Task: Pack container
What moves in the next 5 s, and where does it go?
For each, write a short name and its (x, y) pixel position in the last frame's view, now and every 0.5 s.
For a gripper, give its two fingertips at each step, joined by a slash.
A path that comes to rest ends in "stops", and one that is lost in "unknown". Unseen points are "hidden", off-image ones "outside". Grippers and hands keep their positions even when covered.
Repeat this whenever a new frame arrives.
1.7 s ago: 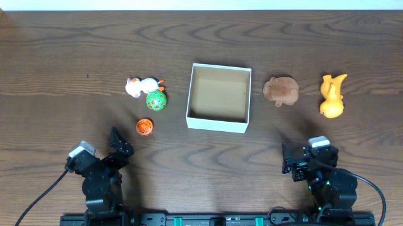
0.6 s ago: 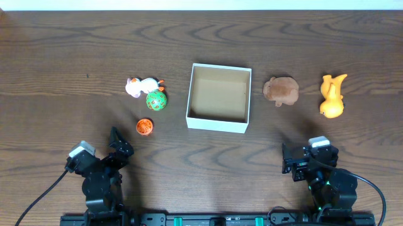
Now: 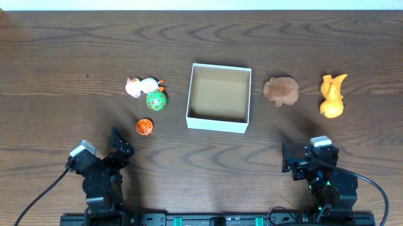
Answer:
brown plush animal: (281, 91) (281, 91) (281, 91) (281, 91) (281, 91) (281, 91) (268, 72) (232, 68) (212, 82) (212, 89) (212, 89)
robot's left gripper: (93, 149)/(115, 131) (93, 137)/(119, 118) (92, 111)/(122, 94) (96, 115)/(125, 99) stops
robot's right gripper: (284, 143)/(316, 138) (281, 137)/(312, 131) (295, 95)/(329, 93) (279, 86)/(308, 86) (277, 81)/(306, 80) (272, 91)/(288, 90) (272, 82)/(277, 82) (225, 62)/(230, 60) (209, 87)/(218, 85) (200, 88)/(226, 79) (262, 70)/(298, 68)

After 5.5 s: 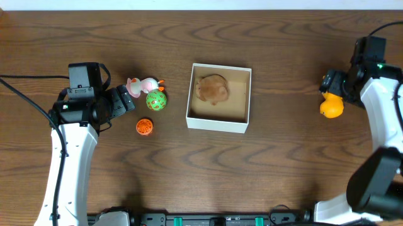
yellow rubber animal toy: (332, 96) (331, 97) (329, 84) (288, 83) (247, 81) (237, 91) (238, 94) stops
robot's left gripper: (96, 115)/(125, 100) (96, 115)/(125, 100) (96, 115)/(125, 100) (96, 115)/(125, 100) (96, 115)/(125, 100) (96, 115)/(125, 100) (96, 115)/(125, 100) (96, 115)/(125, 100) (101, 115)/(129, 100) (114, 83)/(144, 77) (120, 87)/(145, 83)
robot's right gripper: (328, 87)/(360, 99) (320, 104)/(342, 112) (326, 93)/(330, 95) (243, 76)/(247, 76) (232, 93)/(236, 94) (227, 102)/(237, 104) (228, 81)/(257, 82) (285, 65)/(323, 72) (339, 79)/(371, 98) (331, 81)/(362, 100) (330, 86)/(360, 104)

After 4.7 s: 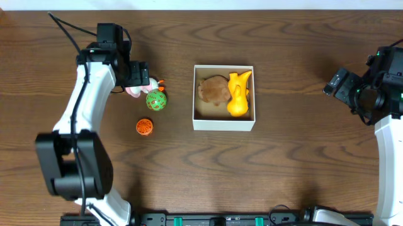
white cardboard box: (224, 98) (224, 98) (224, 98) (224, 98) (224, 98) (224, 98) (222, 98) (219, 98) (217, 99) stops
white and pink toy duck: (144, 87) (144, 87) (145, 87) (143, 87) (162, 88) (192, 96) (207, 108) (204, 112) (207, 111) stops
robot's left gripper: (116, 84)/(144, 79) (122, 88)/(145, 84) (136, 87)/(139, 86) (135, 85)/(136, 85) (139, 74)/(140, 74) (190, 87)/(191, 87) (201, 97)/(202, 97) (196, 102)/(200, 102) (187, 103)/(207, 102) (134, 80)/(157, 76) (138, 98)/(159, 95)
robot's right gripper: (330, 83)/(361, 102) (330, 89)/(361, 107) (331, 91)/(363, 110) stops

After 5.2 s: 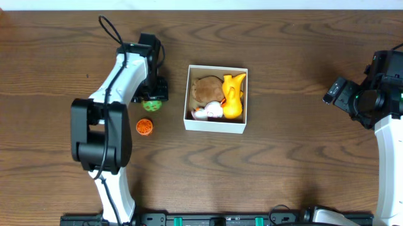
white cardboard box: (216, 99) (216, 99) (216, 99) (216, 99) (216, 99) (216, 99) (217, 99) (221, 99) (225, 100) stops
green patterned ball: (152, 102) (150, 104) hidden hidden hidden (234, 114) (234, 114) (239, 114) (242, 116) stops
robot's left gripper: (140, 103)/(161, 101) (143, 111)/(155, 110) (148, 89)/(159, 89) (218, 89)/(229, 91) (219, 108)/(236, 111) (218, 102)/(242, 106) (225, 106)/(230, 107) (231, 114)/(235, 115) (229, 119)/(233, 120) (189, 99)/(214, 103) (134, 116)/(158, 112)

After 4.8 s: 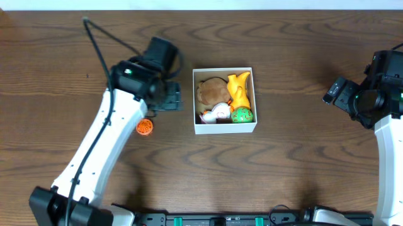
small round orange toy: (145, 127) (145, 127) (146, 127) (146, 127) (147, 127) hidden hidden (205, 105) stops
robot's left gripper: (143, 105)/(169, 103) (131, 127)/(154, 122) (135, 125)/(157, 120) (136, 129)/(157, 125) (139, 129)/(154, 126) (135, 114)/(151, 111) (189, 87)/(206, 90) (196, 98)/(218, 103) (168, 73)/(198, 75) (51, 122)/(102, 115) (39, 138)/(91, 131)
robot's right gripper: (331, 94)/(362, 113) (330, 94)/(362, 113) (330, 95)/(362, 113) (330, 94)/(362, 113) (330, 94)/(362, 113) (330, 94)/(362, 113) (330, 94)/(362, 113) (330, 94)/(362, 113) (302, 79)/(337, 83) (309, 100)/(355, 85) (314, 136)/(363, 118)

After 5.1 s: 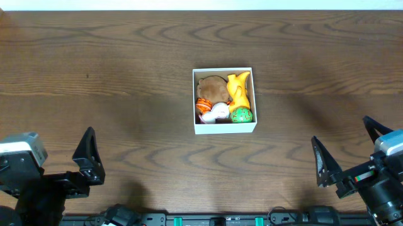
robot's left gripper: (39, 138)/(91, 131) (39, 138)/(91, 131) (39, 138)/(91, 131) (39, 138)/(90, 131) (39, 138)/(90, 131) (39, 138)/(90, 131) (34, 141)/(86, 130) (59, 135)/(95, 116) (88, 140)/(117, 125) (93, 140)/(120, 127) (93, 140)/(120, 127)
robot's right gripper: (313, 136)/(362, 118) (313, 137)/(362, 119) (315, 134)/(364, 120) (294, 137)/(330, 129) (287, 142)/(320, 134) stops

